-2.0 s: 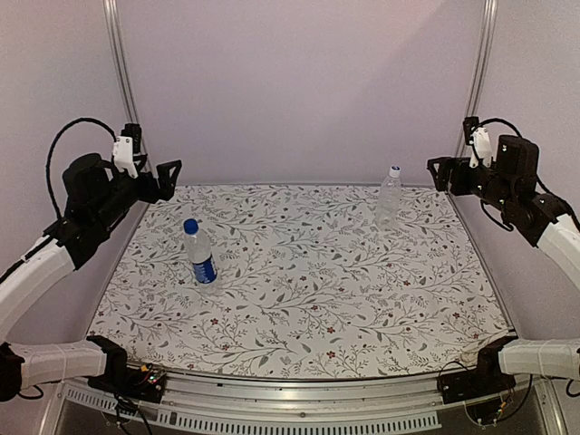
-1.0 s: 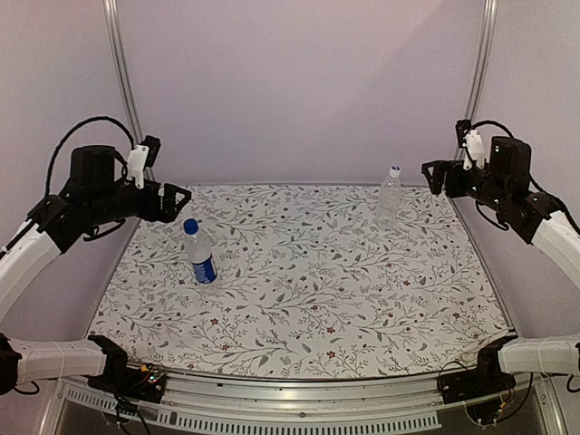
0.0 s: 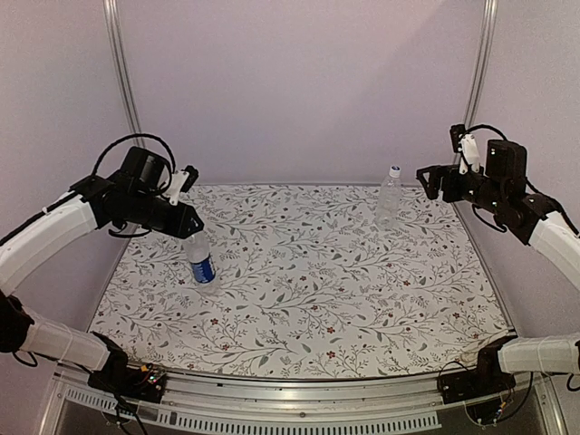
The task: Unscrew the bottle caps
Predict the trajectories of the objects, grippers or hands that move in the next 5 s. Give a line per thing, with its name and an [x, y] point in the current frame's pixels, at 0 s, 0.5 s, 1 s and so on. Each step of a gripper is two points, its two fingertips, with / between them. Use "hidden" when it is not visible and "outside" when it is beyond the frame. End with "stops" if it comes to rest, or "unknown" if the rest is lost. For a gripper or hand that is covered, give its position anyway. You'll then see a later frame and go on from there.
clear bottle with blue Pepsi label: [200, 259] [227, 244] [292, 229] [330, 223] [337, 217] [338, 218] [339, 220] [340, 224] [340, 231] stops
blue bottle cap: [190, 225] [210, 209] [270, 190] [305, 181] [308, 177] [309, 176] [312, 176] [315, 177] stops
robot's left gripper: [193, 225]/[203, 228] [216, 207]/[224, 211] [293, 185]/[300, 191] [317, 178]/[323, 182] [321, 174]/[326, 178] [322, 174]/[328, 177] [323, 179]/[328, 182] [319, 182]/[326, 199] [319, 166]/[316, 183] [323, 172]/[320, 180] [321, 169]/[320, 175]
robot's right gripper: [418, 172]/[449, 169] [409, 170]/[438, 165] [350, 210]/[366, 188] [336, 236]/[346, 207] [330, 241]/[338, 217] [329, 240]/[335, 221] [331, 242]/[334, 229] [331, 246]/[330, 233] [333, 255]/[329, 243] [333, 256]/[328, 246] [329, 250]/[328, 240]

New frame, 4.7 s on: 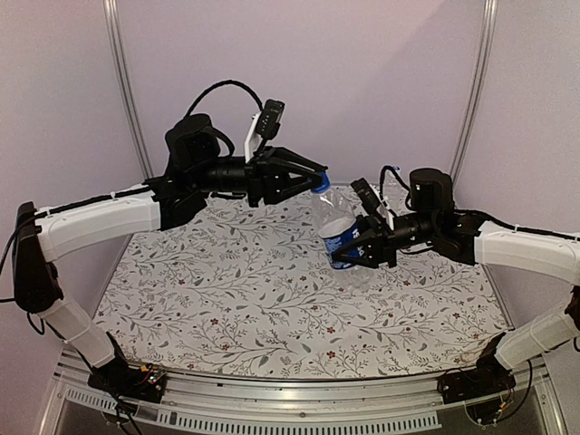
clear bottle with blue Pepsi label: [340, 235] [338, 232] [337, 229] [335, 226] [336, 236] [336, 240] [333, 231] [329, 219] [328, 216] [329, 225] [332, 235]
blue bottle cap: [319, 181] [315, 180] [312, 179] [308, 178] [310, 185] [310, 187] [305, 179] [299, 170] [298, 169] [298, 177] [301, 184]
robot's left gripper: [323, 172]/[320, 179] [316, 161]/[320, 164] [306, 165]/[315, 164] [304, 164]/[321, 172] [315, 160]/[313, 180] [324, 174]/[320, 185] [319, 171]/[318, 177] [300, 156]/[308, 155] [295, 158]/[305, 157] [282, 139]/[300, 151] [306, 162]/[303, 183]
robot's right gripper: [332, 256]/[328, 246] [329, 236]/[331, 226] [330, 232]/[335, 224] [328, 243]/[330, 234] [329, 258]/[326, 248] [331, 262]/[326, 252] [326, 253]/[323, 244] [323, 229]/[328, 219] [322, 232]/[326, 222] [323, 245]/[323, 235] [330, 256]/[324, 246]

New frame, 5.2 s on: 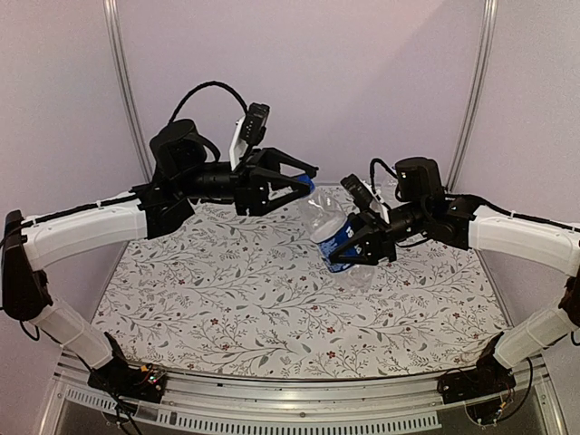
clear bottle with blue Pepsi label: [334, 237] [334, 237] [327, 223] [327, 224] [329, 231] [333, 238] [334, 239] [334, 238] [331, 230] [329, 222] [328, 227]
blue bottle cap: [304, 185] [302, 184] [293, 174] [291, 176] [295, 183] [298, 187] [301, 189] [301, 188] [300, 180] stops
robot's left gripper: [313, 171]/[308, 187] [313, 174]/[310, 182] [299, 166]/[306, 167] [289, 164]/[303, 163] [276, 138]/[292, 153] [291, 150]/[290, 174] [311, 171]/[307, 183] [309, 173]/[307, 181] [299, 162]/[306, 162] [287, 156]/[308, 156] [285, 148]/[291, 163]
robot's right gripper: [331, 258]/[324, 247] [329, 257]/[323, 247] [321, 238]/[322, 229] [321, 240]/[323, 231] [324, 252]/[322, 241] [329, 258]/[323, 247] [330, 260]/[323, 250] [328, 257]/[322, 247] [321, 237]/[323, 227] [321, 236]/[324, 226] [322, 248]/[320, 237]

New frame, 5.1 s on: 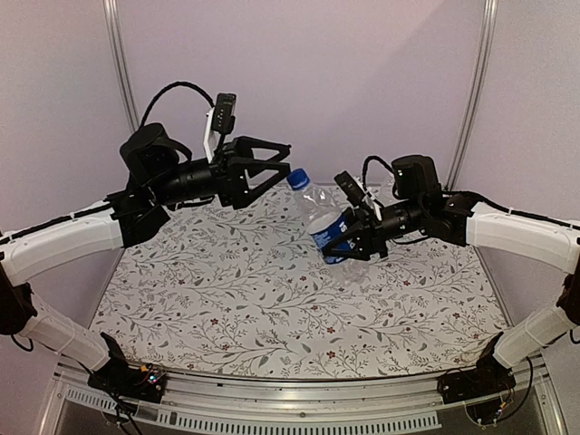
clear bottle with blue Pepsi label: [328, 230] [332, 236] [332, 238] [331, 239] [328, 236] [325, 228] [323, 219] [325, 224] [327, 232] stops
blue bottle cap: [297, 179] [301, 183] [301, 186] [300, 187] [296, 185] [292, 175] [290, 166] [293, 173] [296, 179] stops
robot's left gripper: [287, 150]/[288, 168] [306, 166]/[296, 189] [316, 173]/[304, 192] [315, 175]/[305, 188] [311, 173]/[307, 181] [301, 160]/[305, 163] [293, 154]/[305, 154] [290, 147]/[306, 154] [296, 153]/[291, 171] [308, 167]/[302, 180] [307, 169]/[303, 177]
robot's right gripper: [324, 251]/[320, 240] [327, 258]/[320, 248] [327, 261]/[320, 251] [327, 261]/[320, 251] [326, 261]/[319, 251] [317, 242]/[316, 230] [316, 236]/[318, 225] [318, 243]/[317, 232] [323, 253]/[317, 242] stops

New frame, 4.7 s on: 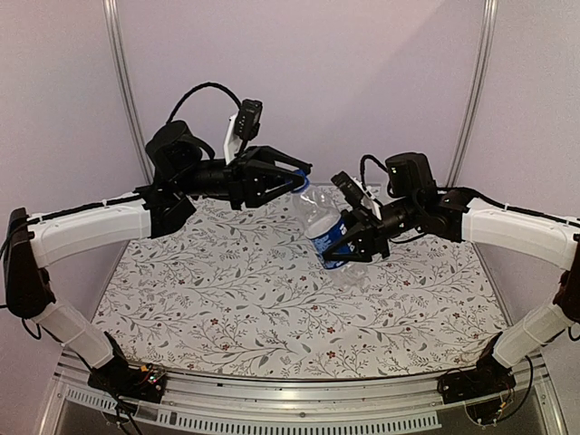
clear bottle with blue Pepsi label: [328, 235] [327, 235] [323, 224] [321, 219] [321, 218] [321, 218] [321, 217] [323, 221] [324, 226] [323, 230] [323, 233]
blue bottle cap: [297, 180] [295, 181] [289, 174] [286, 170] [284, 169] [283, 168] [274, 199] [249, 279] [235, 322] stops
robot's left gripper: [307, 168]/[302, 178] [307, 169]/[303, 176] [294, 163]/[299, 165] [289, 161]/[297, 161] [289, 160]/[297, 161] [285, 162]/[293, 160] [288, 154]/[298, 152] [285, 152]/[298, 151] [258, 157]/[279, 160] [290, 177]/[307, 184] [298, 182]/[305, 185]
robot's right gripper: [324, 255]/[318, 245] [323, 256]/[317, 245] [315, 240]/[316, 229] [315, 236]/[318, 225] [315, 236]/[318, 225] [315, 235]/[318, 225] [315, 235]/[317, 225] [316, 237]/[319, 227] [318, 241]/[321, 231] [317, 248]/[318, 237] [318, 252]/[318, 241]

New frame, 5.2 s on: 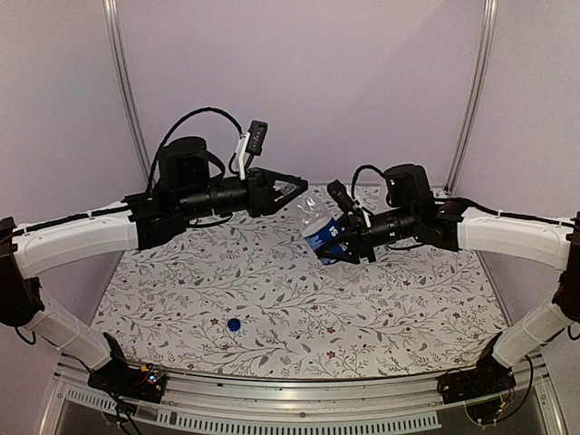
clear bottle with blue Pepsi label: [324, 234] [324, 234] [312, 228] [284, 229] [249, 237] [245, 247] stops
robot's left gripper: [297, 182]/[306, 185] [295, 188]/[302, 190] [291, 183]/[296, 186] [255, 184]/[264, 187] [237, 199]/[247, 203] [236, 208]/[246, 211] [237, 211]/[247, 214] [227, 211]/[251, 218] [214, 197]/[247, 206] [211, 189]/[243, 197] [211, 185]/[243, 196]
robot's right gripper: [318, 252]/[318, 241] [318, 251]/[318, 240] [316, 256]/[319, 233] [319, 241]/[333, 219] [339, 215]/[363, 201] [350, 206]/[376, 195] [350, 205]/[377, 195] [351, 204]/[378, 194] [366, 189]/[397, 184] [383, 172]/[412, 172] [379, 170]/[397, 171]

